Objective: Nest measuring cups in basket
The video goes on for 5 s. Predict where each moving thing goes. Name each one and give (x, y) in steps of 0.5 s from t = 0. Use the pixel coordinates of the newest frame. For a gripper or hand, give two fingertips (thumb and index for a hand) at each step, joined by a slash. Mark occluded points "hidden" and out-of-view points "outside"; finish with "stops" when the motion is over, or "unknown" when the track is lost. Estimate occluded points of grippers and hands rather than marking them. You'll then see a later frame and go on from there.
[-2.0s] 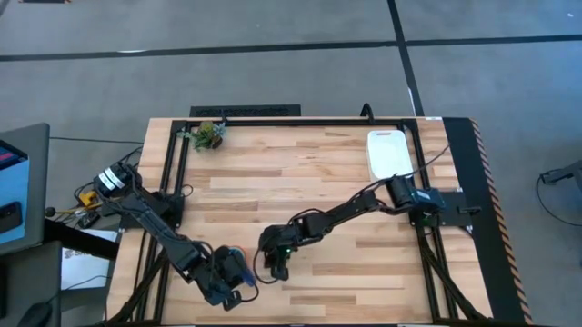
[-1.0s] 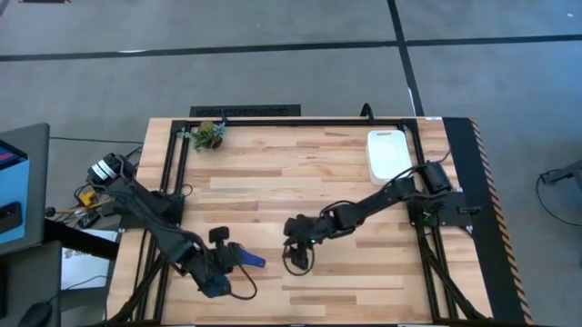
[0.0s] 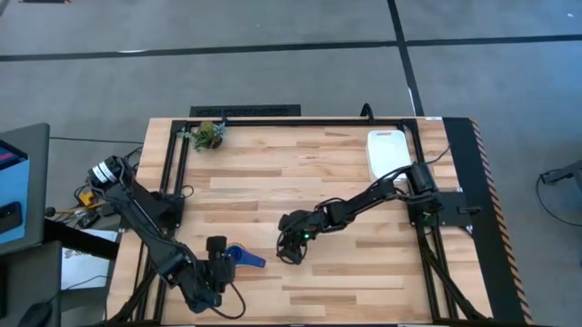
nested colorful measuring cups: (240, 257) (240, 257) (240, 257) (240, 257) (241, 257) (243, 258) (249, 257) (251, 258) stops
robot's left gripper: (237, 265)/(236, 281) (227, 234)/(231, 247) (227, 234)/(232, 246) (226, 239)/(232, 251) (229, 244)/(233, 256) (230, 249)/(236, 260) (236, 246)/(240, 250) (242, 245)/(244, 250) (241, 248)/(244, 256) (224, 252)/(227, 263) (233, 246)/(238, 257)
robot's right gripper: (277, 256)/(279, 246) (278, 257)/(281, 247) (279, 258)/(281, 248) (281, 259)/(283, 248) (279, 257)/(281, 248) (280, 260)/(282, 250) (281, 262)/(282, 252) (285, 263)/(288, 253) (277, 254)/(279, 243) (259, 246)/(260, 233) (253, 247)/(253, 232)

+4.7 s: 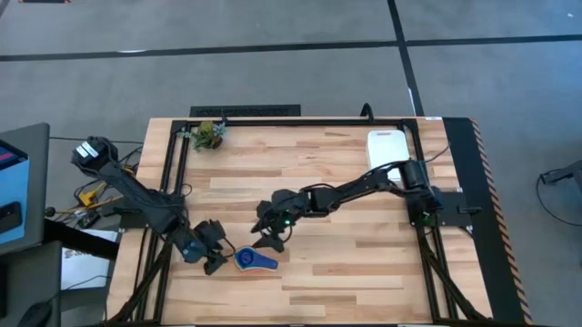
nested colorful measuring cups: (253, 260) (256, 261) (258, 261) (258, 261) (258, 261) (258, 260) (260, 260) (263, 262) (271, 261) (284, 251) (296, 242)
robot's left gripper: (225, 250)/(228, 262) (239, 238)/(244, 250) (247, 234)/(251, 246) (244, 240)/(248, 252) (248, 238)/(251, 250) (250, 235)/(254, 247) (250, 234)/(254, 246) (251, 232)/(255, 244) (250, 231)/(254, 243) (246, 228)/(251, 240) (243, 218)/(249, 230)
robot's right gripper: (253, 248)/(252, 233) (256, 247)/(257, 232) (260, 247)/(264, 234) (265, 253)/(270, 241) (263, 252)/(269, 241) (265, 254)/(270, 241) (266, 253)/(270, 242) (267, 254)/(270, 245) (268, 252)/(270, 246) (276, 250)/(277, 243) (296, 229)/(297, 223)

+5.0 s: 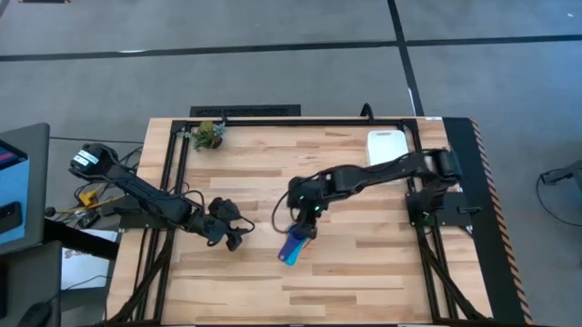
nested colorful measuring cups: (296, 242) (336, 194) (375, 146) (375, 141) (381, 144) (387, 144) (390, 151) (387, 157) (386, 161) stops
robot's left gripper: (243, 218)/(249, 230) (245, 210)/(251, 221) (248, 201)/(255, 212) (249, 199)/(255, 210) (245, 199)/(251, 210) (241, 199)/(246, 211) (238, 197)/(243, 210) (241, 197)/(245, 210) (241, 199)/(245, 213) (241, 198)/(245, 212) (260, 189)/(264, 203)
robot's right gripper: (296, 229)/(297, 223) (338, 186)/(340, 181) (377, 140)/(382, 137) (380, 134)/(387, 132) (386, 138)/(393, 136) (399, 141)/(408, 143) (400, 149)/(408, 153) (393, 156)/(400, 161) (389, 159)/(398, 165) (391, 158)/(402, 163) (351, 140)/(363, 139)

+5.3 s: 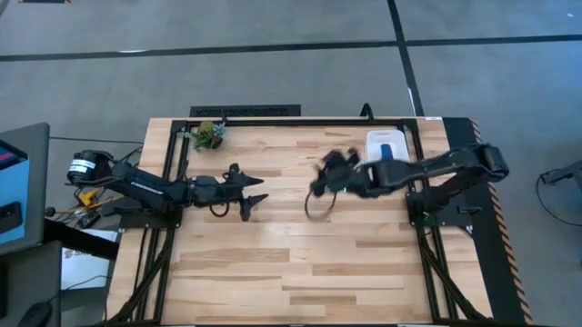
robot's left gripper: (264, 181)/(268, 194) (268, 192)/(268, 196) (262, 184)/(262, 184) (258, 172)/(258, 172) (241, 165)/(241, 165) (233, 168)/(233, 168) (230, 173)/(230, 173) (228, 177)/(228, 177) (228, 179)/(228, 179) (228, 183)/(228, 183) (229, 187)/(229, 187)
robot's right gripper: (315, 164)/(322, 158) (292, 232)/(293, 225) (322, 208)/(322, 202) (351, 180)/(351, 176) (360, 176)/(360, 176) (366, 178)/(366, 178) (370, 182)/(370, 181) (368, 183)/(368, 183) (364, 189)/(364, 189) stops

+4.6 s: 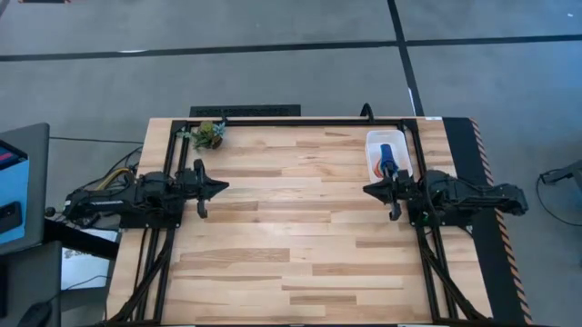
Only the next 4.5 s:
human hand: outside outside outside outside outside outside outside (16, 325)/(33, 306) (5, 325)/(18, 310) (11, 325)/(25, 310)

